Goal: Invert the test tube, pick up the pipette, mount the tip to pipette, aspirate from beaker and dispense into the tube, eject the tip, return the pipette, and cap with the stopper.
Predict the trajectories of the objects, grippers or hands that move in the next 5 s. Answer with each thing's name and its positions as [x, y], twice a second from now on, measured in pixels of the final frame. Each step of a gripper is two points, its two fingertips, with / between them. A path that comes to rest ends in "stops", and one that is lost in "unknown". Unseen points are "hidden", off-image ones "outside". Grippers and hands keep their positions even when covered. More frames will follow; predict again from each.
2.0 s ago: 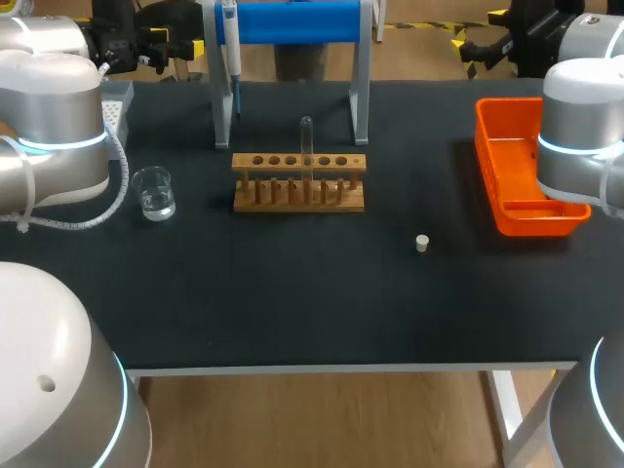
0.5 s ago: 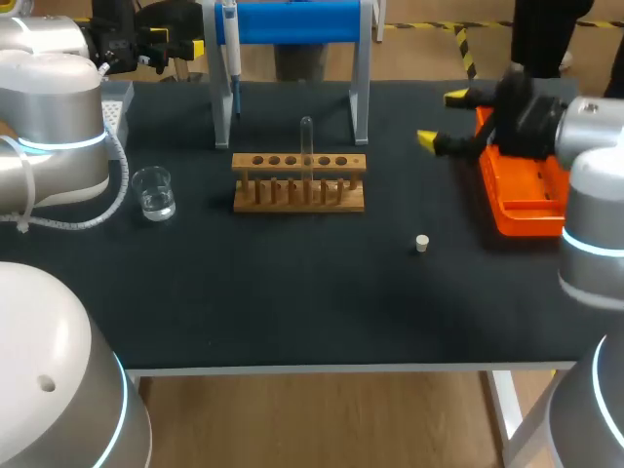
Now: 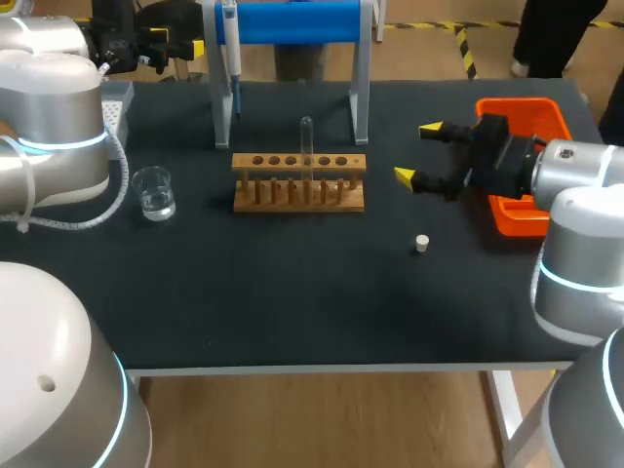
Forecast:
robot's left gripper: [169, 34]/[200, 44] [173, 34]/[205, 45] [204, 109]/[238, 131] [218, 147]/[253, 174] stops
robot's right gripper: [394, 169]/[415, 133] [393, 170]/[414, 134] [393, 170]/[414, 134] [393, 170]/[414, 134] [393, 170]/[414, 134] [379, 151]/[394, 111] [363, 134]/[365, 97] [336, 139]/[333, 104] [320, 144]/[314, 111] [309, 149]/[303, 115] [299, 153]/[294, 119]

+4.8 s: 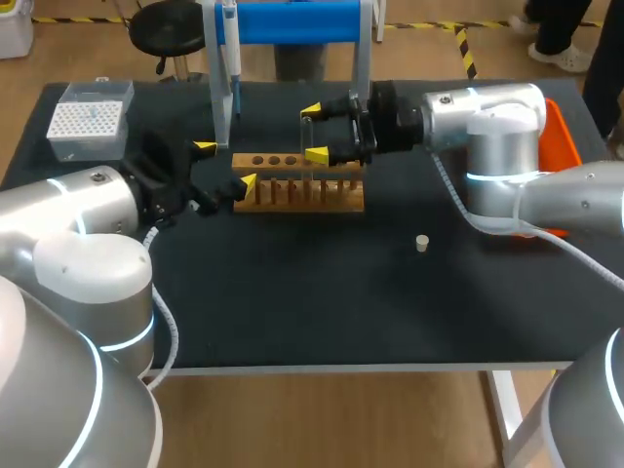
clear glass test tube: [307, 156] [307, 156] [307, 156] [308, 154] [308, 152] [309, 149] [309, 145] [307, 140] [305, 134] [310, 130] [316, 129]
robot's right gripper: [302, 153]/[297, 119] [296, 151]/[292, 121] [293, 144]/[291, 128] [291, 141]/[290, 134] [292, 139]/[292, 131] [293, 136]/[292, 128] [292, 130]/[291, 123] [290, 123]/[289, 116] [288, 115]/[287, 107] [292, 106]/[291, 98] [297, 105]/[297, 97]

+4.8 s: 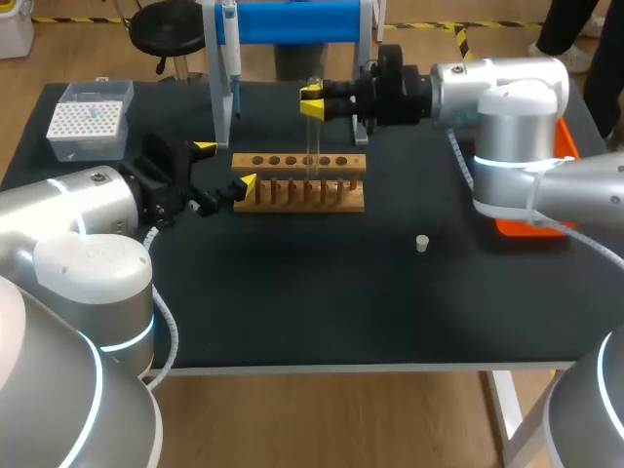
clear glass test tube: [314, 128] [320, 131] [326, 135] [332, 142] [336, 144] [337, 142] stops
robot's left gripper: [218, 149]/[252, 175] [218, 149]/[252, 175] [218, 149]/[252, 175] [218, 149]/[252, 175] [218, 149]/[252, 175] [218, 149]/[252, 175] [218, 149]/[252, 175] [218, 149]/[252, 175] [218, 149]/[252, 175] [225, 129]/[257, 164] [232, 122]/[252, 172]
robot's right gripper: [297, 105]/[297, 97] [298, 105]/[297, 97] [306, 98]/[306, 95] [316, 104]/[317, 106] [317, 106]/[317, 114] stops

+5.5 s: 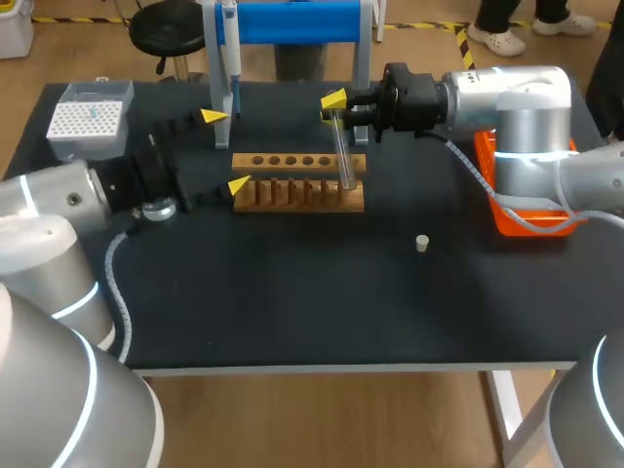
robot's left gripper: [228, 119]/[247, 173] [249, 123]/[259, 174] [259, 125]/[266, 170] [287, 137]/[289, 179] [317, 142]/[316, 183] [342, 137]/[338, 176] [355, 135]/[351, 170] [357, 143]/[355, 163] [355, 150]/[354, 159] stops
robot's right gripper: [318, 105]/[318, 115] [318, 105]/[318, 115] [318, 105]/[318, 115] [318, 105]/[318, 114] [318, 105]/[318, 114] [318, 105]/[318, 114] [318, 105]/[318, 115] [318, 105]/[318, 115] [318, 104]/[318, 114] [319, 99]/[317, 120] [320, 89]/[317, 129]

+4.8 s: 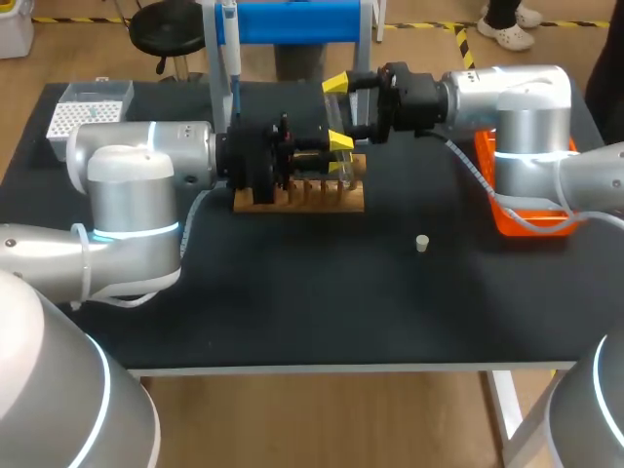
robot's right gripper: [319, 90]/[317, 128] [320, 89]/[317, 129] [339, 91]/[337, 122] [374, 116]/[376, 127] [383, 138]/[396, 131] [376, 158]/[396, 138] [371, 168]/[392, 142] [362, 175]/[381, 144] [352, 181]/[370, 148] [347, 182]/[365, 150] [342, 185]/[361, 153]

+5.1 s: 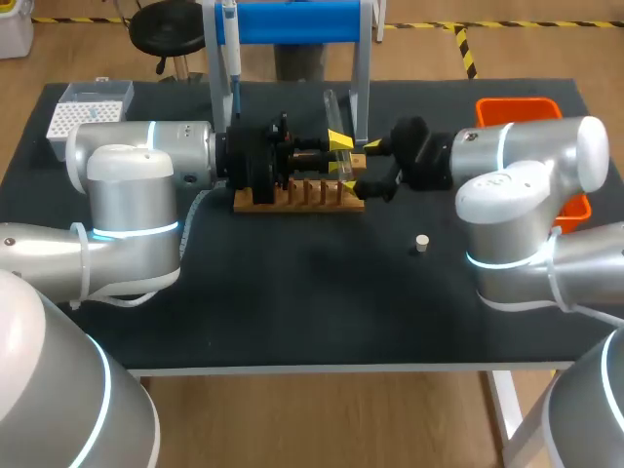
clear glass test tube: [338, 138] [338, 138] [338, 138] [338, 138] [331, 142] [331, 136] [326, 127] [322, 122] stops
robot's left gripper: [353, 148]/[353, 157] [353, 148]/[353, 157] [353, 148]/[353, 157] [353, 148]/[353, 157] [347, 148]/[346, 158] [346, 129]/[346, 141] [337, 112]/[338, 124] [337, 105]/[338, 116] [332, 97]/[334, 106] stops

